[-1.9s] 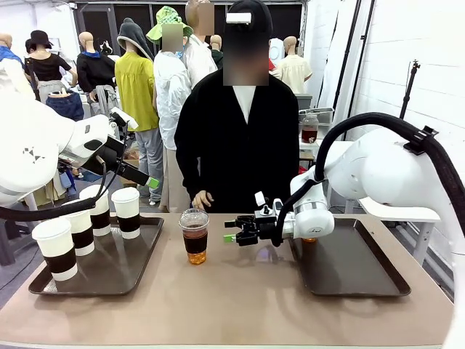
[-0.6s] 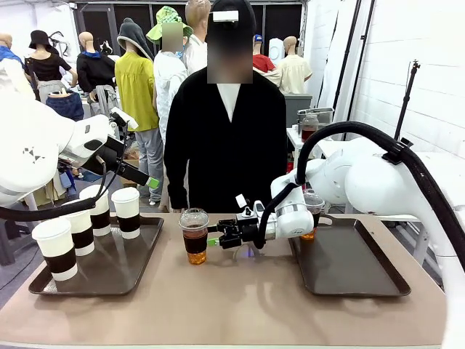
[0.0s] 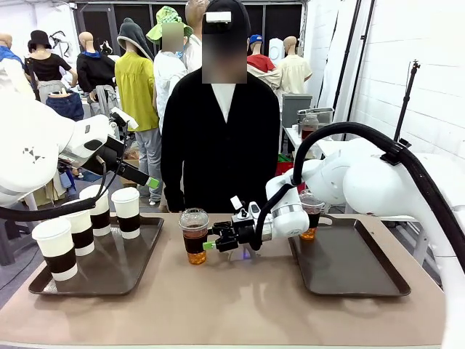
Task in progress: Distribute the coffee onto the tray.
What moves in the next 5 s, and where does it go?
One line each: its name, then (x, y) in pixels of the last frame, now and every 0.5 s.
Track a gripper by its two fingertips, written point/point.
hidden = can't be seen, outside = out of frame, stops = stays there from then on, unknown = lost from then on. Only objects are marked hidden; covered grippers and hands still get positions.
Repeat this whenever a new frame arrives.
clear plastic cup of iced coffee with black sleeve: (195, 236) (195, 236) (194, 235) (194, 235) (195, 233) (211, 222) (221, 225) (231, 228) (246, 230) (262, 233) (286, 230)
robot's right gripper: (201, 235)/(202, 246) (194, 236)/(197, 248) (188, 237)/(191, 248) (186, 240)/(188, 248) (187, 237)/(189, 245) (202, 227)/(204, 235) (223, 231)/(225, 238) (223, 233)/(225, 241) (226, 236)/(228, 244) (245, 244)/(247, 253) (276, 234)/(277, 243)

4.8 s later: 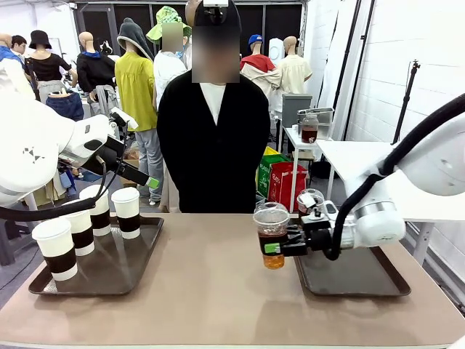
clear plastic cup of iced coffee with black sleeve: (272, 235) (301, 228) (318, 232) (323, 238) (324, 240) (323, 242) stops
robot's right gripper: (264, 239)/(265, 248) (292, 231)/(291, 239) (309, 234)/(309, 243) (315, 241)/(314, 251) (315, 240)/(314, 250) (315, 244)/(313, 253) (315, 243)/(314, 254) (319, 246)/(317, 257) (330, 251)/(327, 261) (337, 253)/(333, 263) (337, 253)/(333, 263)

